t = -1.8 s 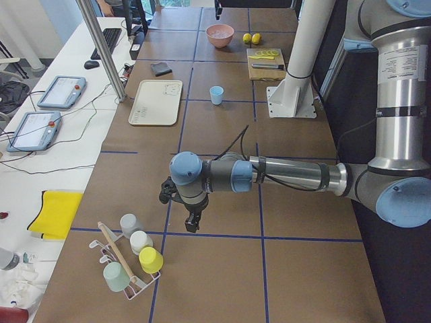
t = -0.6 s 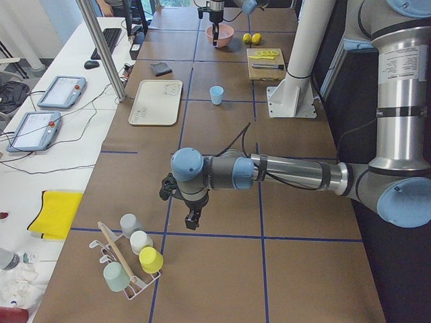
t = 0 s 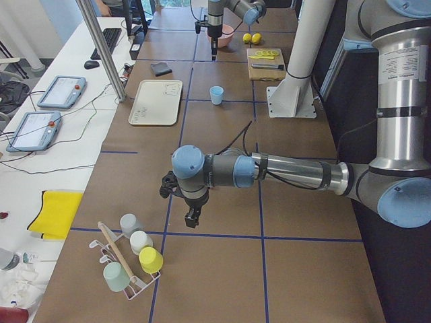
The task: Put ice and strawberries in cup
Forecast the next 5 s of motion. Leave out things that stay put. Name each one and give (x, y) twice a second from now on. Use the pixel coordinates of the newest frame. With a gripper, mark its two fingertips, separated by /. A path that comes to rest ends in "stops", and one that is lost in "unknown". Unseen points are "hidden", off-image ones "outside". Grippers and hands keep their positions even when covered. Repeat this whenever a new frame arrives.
clear ice cube: (214, 60) (215, 70) (217, 80) (217, 86) (217, 88) hidden hidden hidden hidden hidden hidden
left gripper: (191, 227)/(195, 223) (191, 228)/(196, 224) (192, 229)/(196, 225) (192, 229)/(197, 225) (192, 229)/(197, 225) (191, 228)/(195, 224) (189, 226)/(194, 222) (185, 222)/(190, 218) (181, 218)/(186, 214) (180, 206)/(184, 202) (184, 192)/(188, 189)
right gripper: (213, 61)/(214, 59) (215, 71)/(216, 69) (216, 81)/(217, 79) (217, 87)/(218, 85) (217, 88)/(218, 86) (207, 71)/(209, 69) (195, 50)/(196, 48) outside outside outside outside

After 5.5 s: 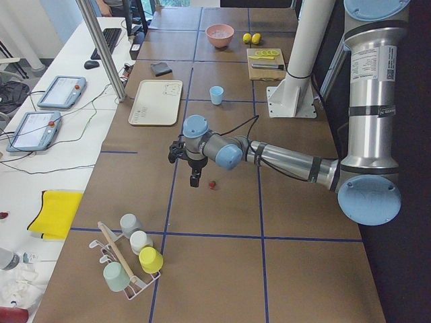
red strawberry: (212, 184) (212, 184) (212, 184) (212, 184) (212, 183) (212, 172) (211, 151) (211, 129) (215, 108) (222, 87) (219, 87)
left gripper: (193, 186)/(197, 183) (200, 192)/(203, 187) (204, 193)/(207, 187) (208, 192)/(211, 186) (209, 188)/(213, 184) (210, 175)/(213, 172) (210, 154)/(213, 151) (210, 133)/(213, 129) (215, 111)/(218, 108) (222, 88)/(224, 86) (218, 88)/(220, 86)

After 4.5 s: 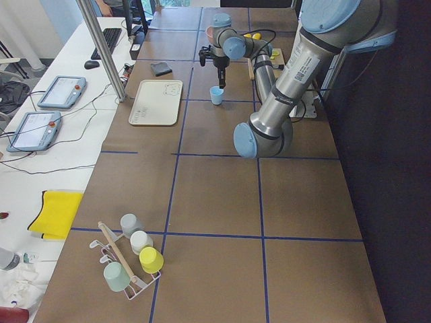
left gripper: (222, 88)/(224, 86) (218, 88)/(220, 86) (215, 87)/(216, 85) (214, 93)/(215, 91) (213, 102)/(215, 99) (208, 119)/(210, 115) (183, 163)/(188, 161) (167, 201)/(173, 199) (174, 218)/(180, 216) (180, 235)/(186, 233) (181, 235)/(187, 232)

